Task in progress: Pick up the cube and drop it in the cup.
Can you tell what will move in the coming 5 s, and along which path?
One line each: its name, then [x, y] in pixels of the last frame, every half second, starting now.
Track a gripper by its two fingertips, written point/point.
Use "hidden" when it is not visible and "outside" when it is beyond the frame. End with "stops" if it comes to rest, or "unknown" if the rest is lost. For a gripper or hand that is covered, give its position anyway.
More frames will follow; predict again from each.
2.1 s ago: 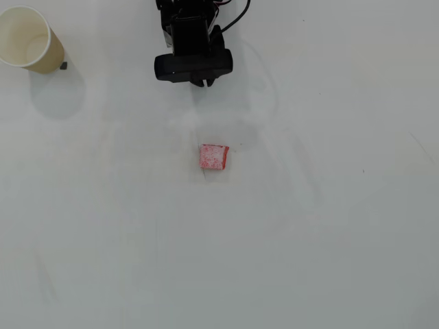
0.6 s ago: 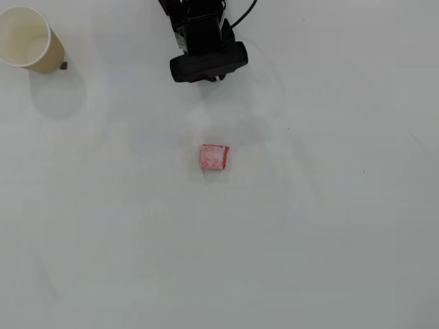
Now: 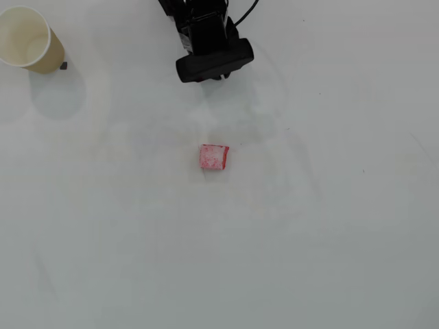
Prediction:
gripper: [223, 80]/[223, 80] [229, 97]/[229, 97] [227, 107]/[227, 107] [221, 113]/[218, 114] [219, 114]/[185, 122] [215, 115]/[180, 123] [213, 131]/[174, 138] [223, 143]/[182, 153] [230, 151]/[190, 162] [231, 159]/[190, 170] [230, 167]/[190, 178]

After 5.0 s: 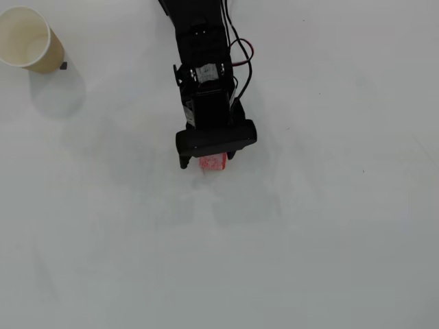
red and white cube: [213, 158] [209, 156] [206, 157] [202, 157] [201, 157] [200, 158] [200, 159] [196, 161] [167, 162] [118, 131] [74, 88]
gripper: [230, 167]/[190, 178] [223, 166]/[183, 175] [222, 166]/[181, 175] [219, 167]/[179, 170] [218, 159]/[179, 162] [215, 164]/[177, 165] [213, 168]/[195, 169] [210, 172]/[191, 173] [183, 179]/[162, 177] [121, 156]/[100, 147] [42, 110]/[25, 93]

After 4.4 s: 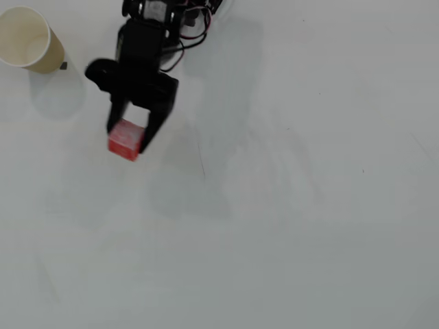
red and white cube: [126, 140] [83, 97] [40, 53] [14, 28] [13, 29] [13, 30] [19, 32] [16, 32] [16, 32] [30, 41] [36, 45]
gripper: [138, 162]/[116, 155] [56, 121]/[38, 106] [5, 66]/outside [16, 48]/[7, 27] [7, 46]/outside [8, 49]/[1, 29] [16, 50]/[9, 31] [13, 50]/[5, 31] [14, 50]/[6, 31] [16, 53]/outside [16, 52]/outside

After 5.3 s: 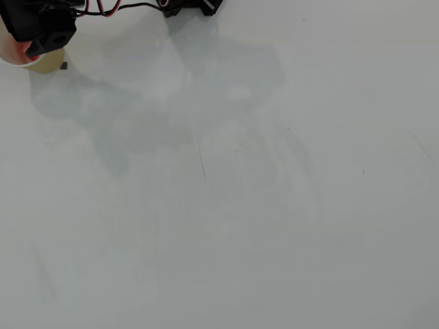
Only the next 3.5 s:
gripper: [19, 56]/outside [23, 66]/[19, 58] [53, 111]/[53, 111] [155, 130]/[155, 130] [199, 113]/[199, 113] [205, 96]/[205, 96] [204, 86]/[204, 86] [204, 86]/[204, 86]

